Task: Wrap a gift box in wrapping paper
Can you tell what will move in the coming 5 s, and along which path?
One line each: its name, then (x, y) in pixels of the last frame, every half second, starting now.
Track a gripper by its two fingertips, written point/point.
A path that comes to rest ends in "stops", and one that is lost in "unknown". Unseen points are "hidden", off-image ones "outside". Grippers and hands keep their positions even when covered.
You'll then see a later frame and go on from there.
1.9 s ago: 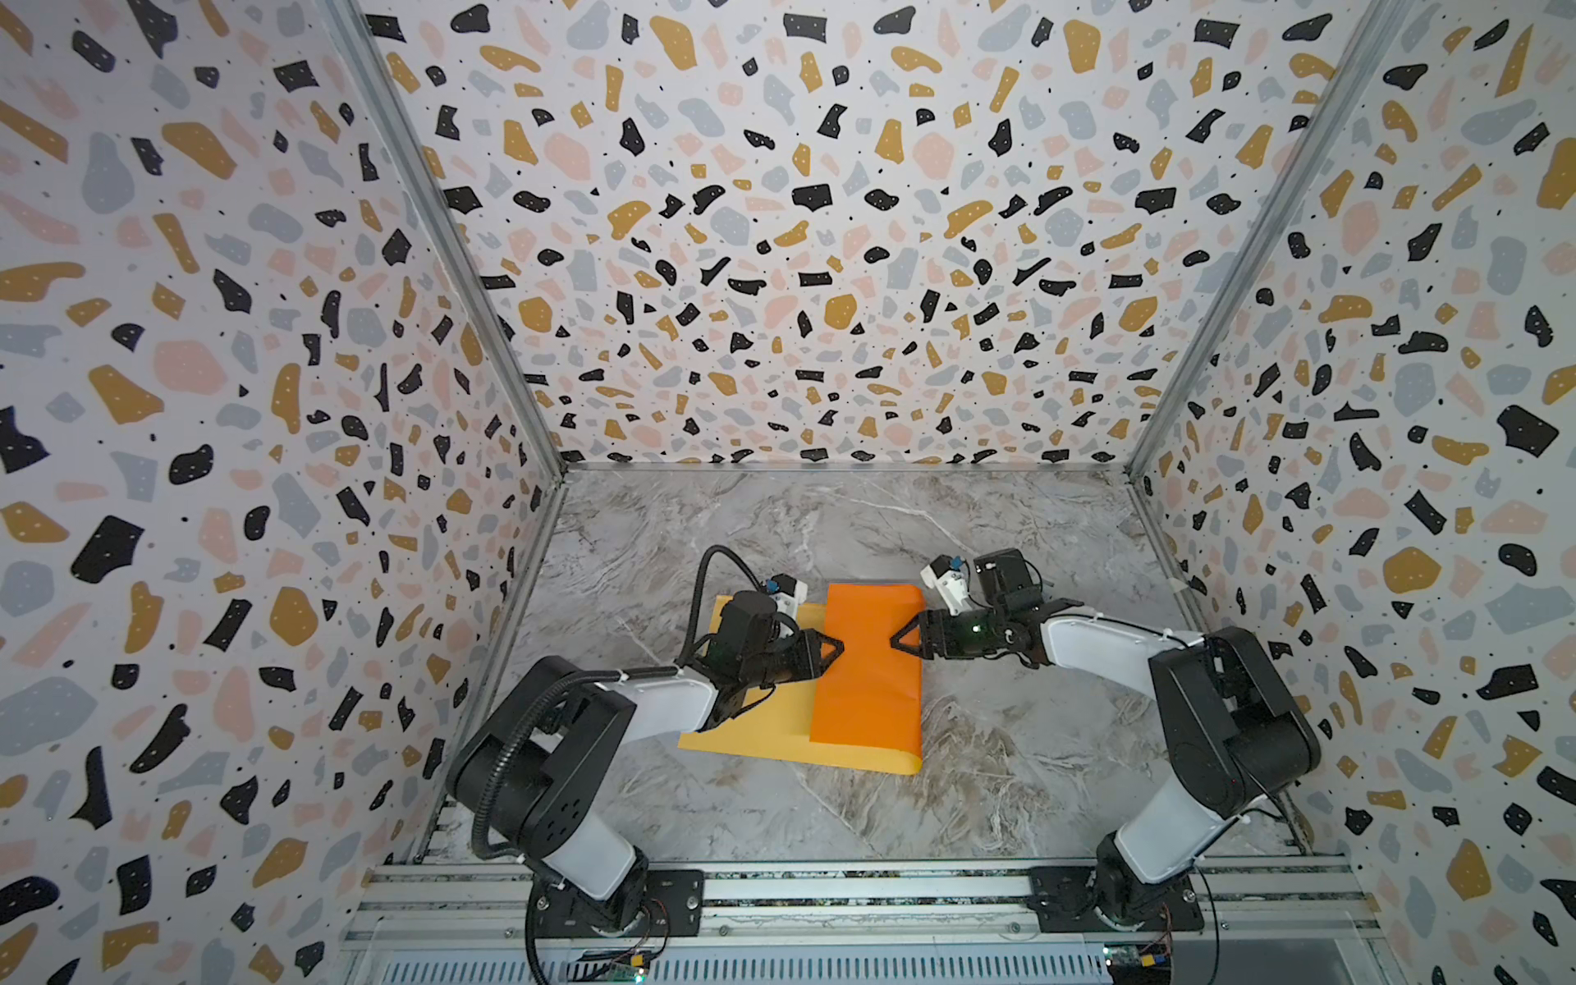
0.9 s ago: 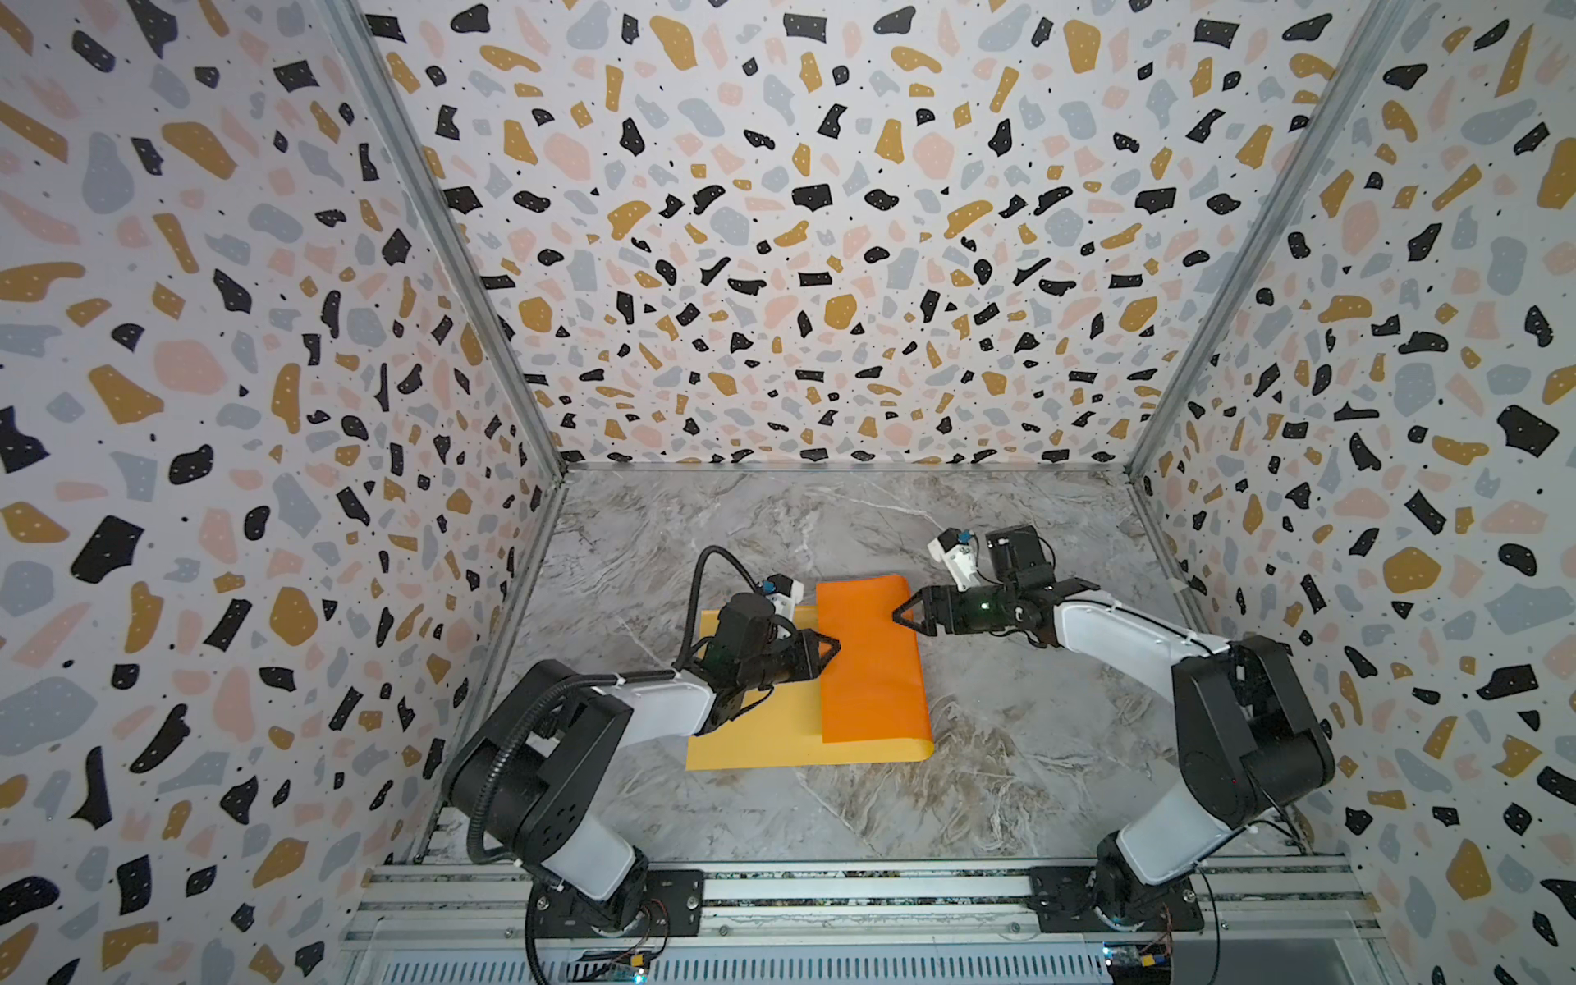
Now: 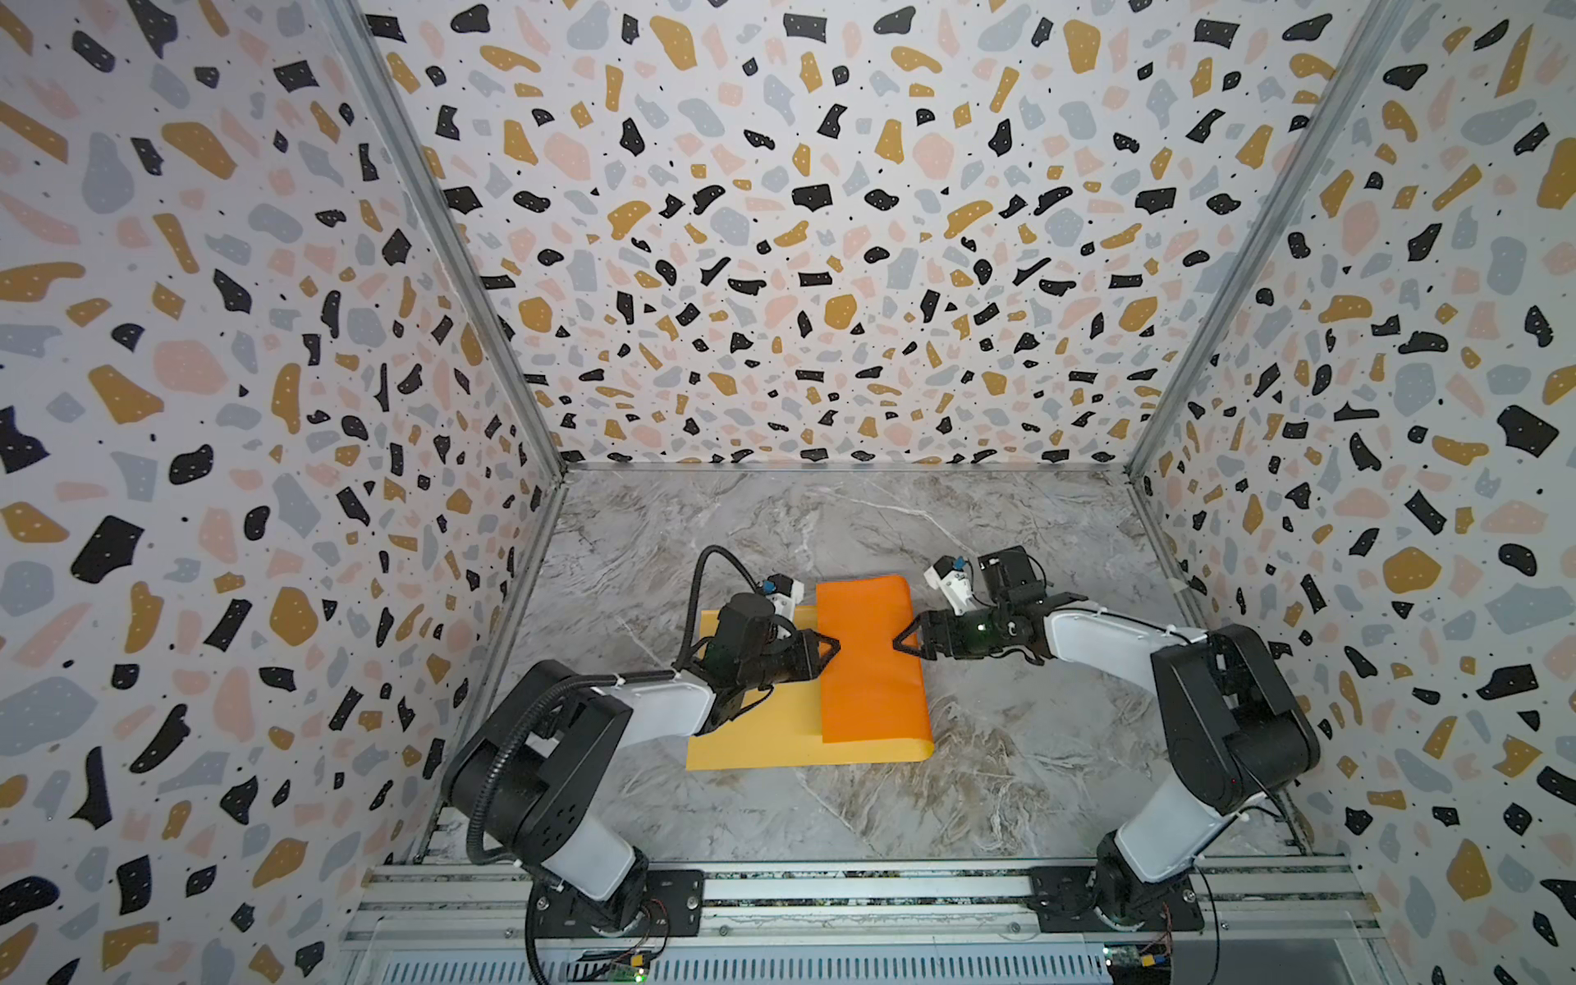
robot's left gripper: (831, 650)/(838, 649) (828, 650)/(839, 648) (770, 647)/(802, 640) (673, 720)/(722, 693) (699, 723)/(739, 704) (727, 712)/(762, 699) (727, 688)/(762, 672) (710, 656)/(741, 640) (712, 671)/(725, 664) (720, 656)/(721, 656) (768, 632)/(769, 632)

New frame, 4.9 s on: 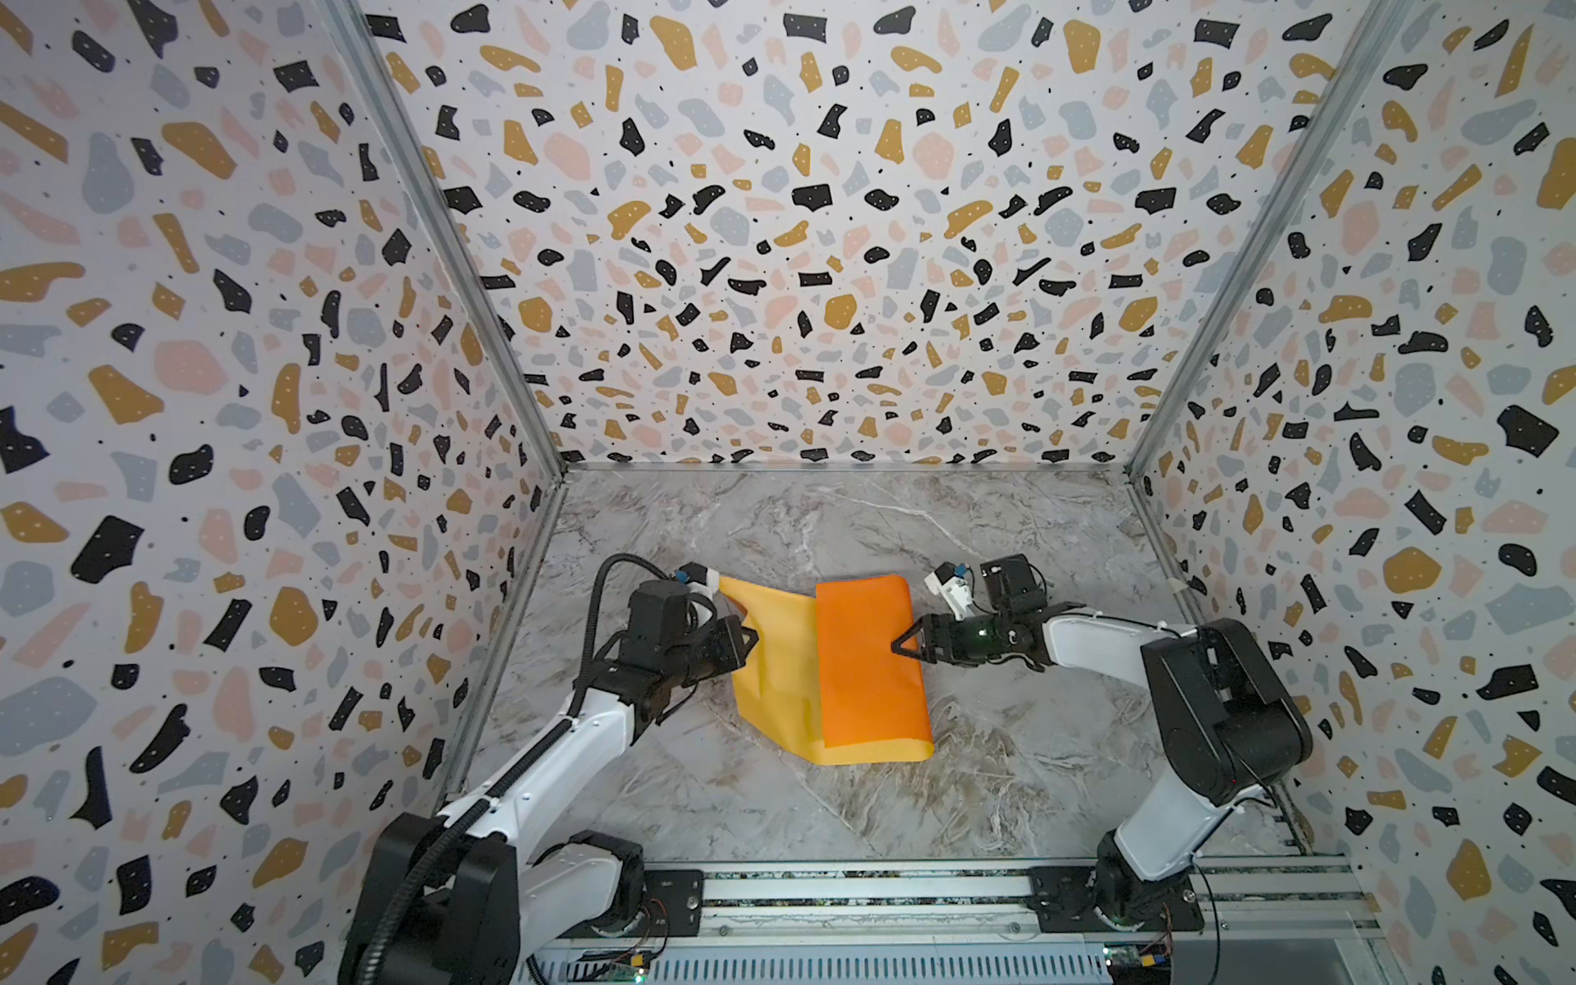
orange and yellow wrapping paper: (832, 665) (857, 665) (862, 662) (856, 665) (842, 670) (832, 674) (845, 672) (857, 671) stops
robot's left gripper: (756, 636)/(756, 636) (805, 633)/(807, 633) (814, 616)/(815, 616) (801, 626)/(803, 626) (782, 644)/(784, 644) (749, 659)/(751, 659) (773, 634)/(774, 634) (814, 639)/(815, 639) (829, 642)/(830, 642) (843, 646)/(844, 646) (856, 651)/(857, 652)

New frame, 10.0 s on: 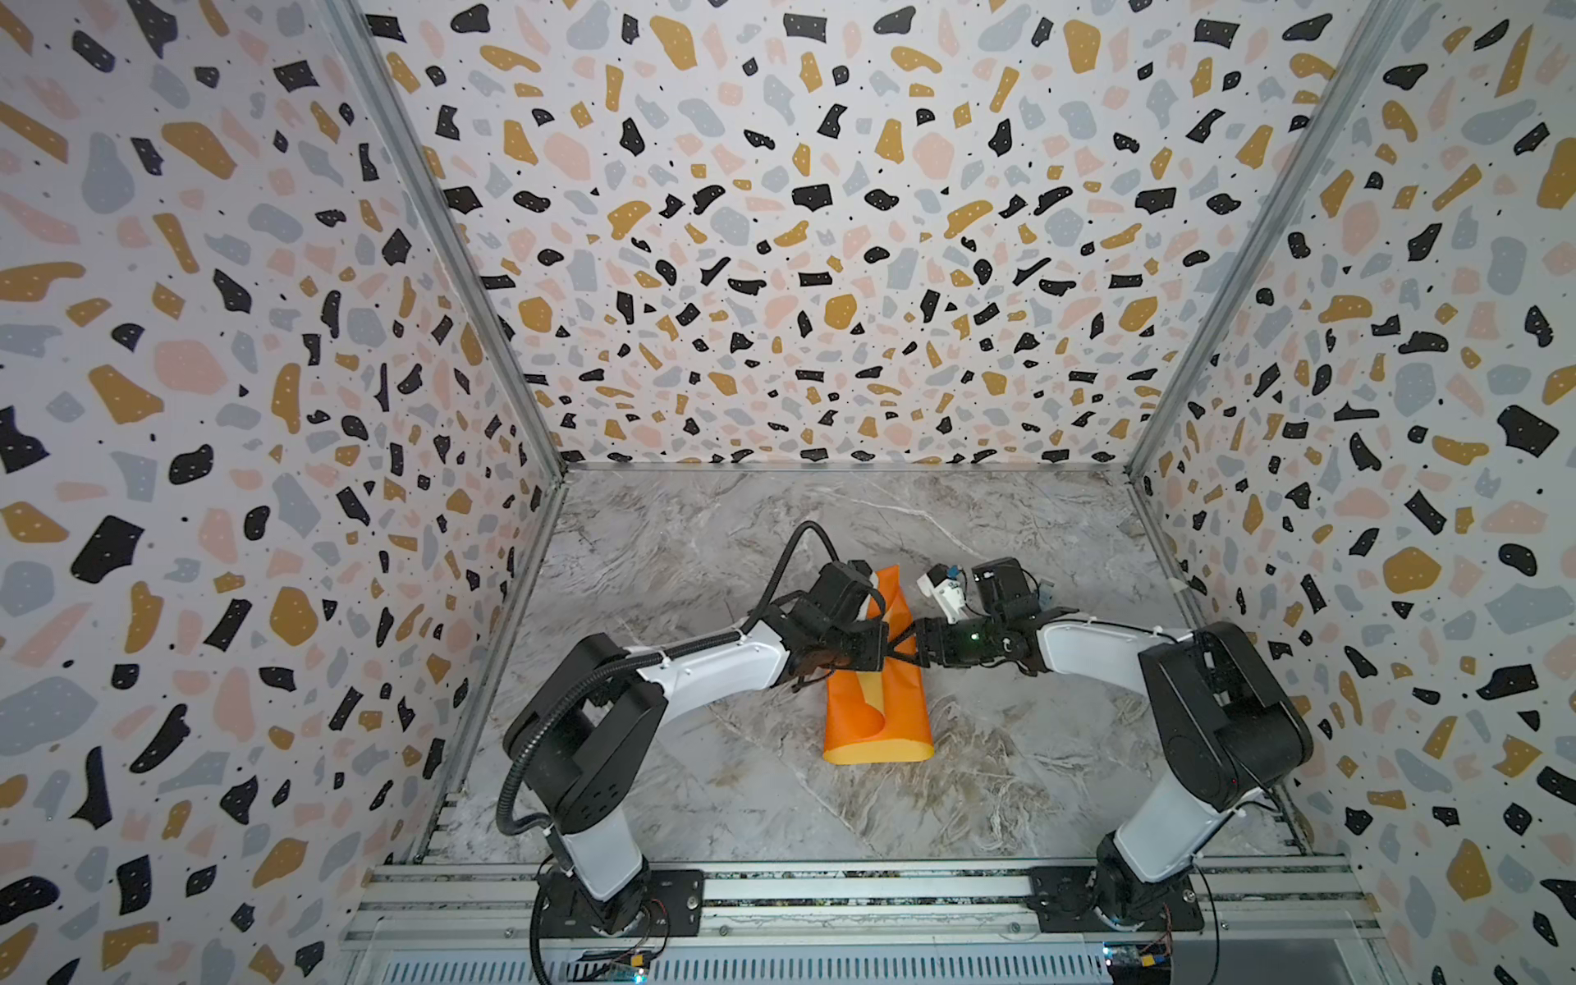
robot's left gripper: (885, 651)/(886, 651) (883, 651)/(887, 651) (882, 647)/(901, 648) (882, 644)/(920, 648) (884, 643)/(927, 648) (885, 644)/(928, 648) (884, 643)/(928, 648) (810, 609)/(853, 606) (822, 648)/(854, 649) stops
robot's right gripper: (886, 653)/(914, 655) (886, 652)/(916, 654) (917, 645)/(949, 649) (940, 633)/(976, 638) (935, 634)/(970, 639) (912, 646)/(945, 655) (910, 658)/(939, 666) (911, 658)/(937, 665) (909, 657)/(936, 664) (909, 654)/(939, 663) (903, 628)/(933, 635)

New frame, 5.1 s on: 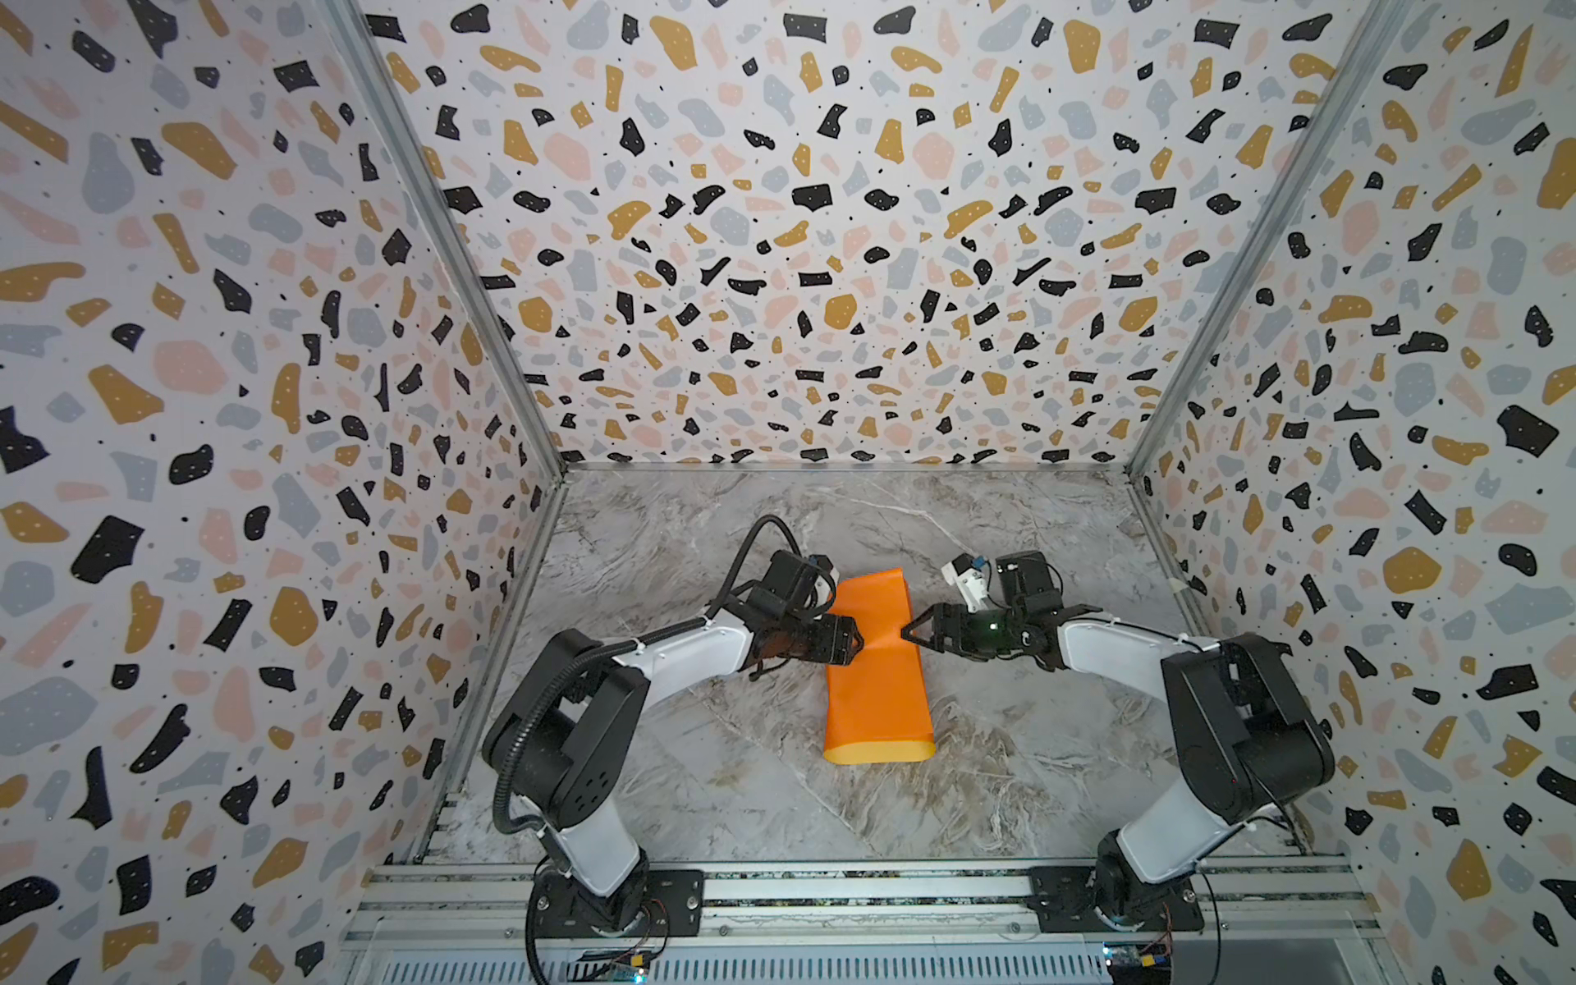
robot's right gripper: (903, 633)/(932, 641) (907, 646)/(932, 653) (907, 646)/(932, 652) (907, 645)/(933, 652) (964, 585)/(993, 598) (1027, 587)/(1052, 606) (1026, 607)/(1045, 622) (1024, 614)/(1042, 628) (1027, 614)/(1039, 626) stops

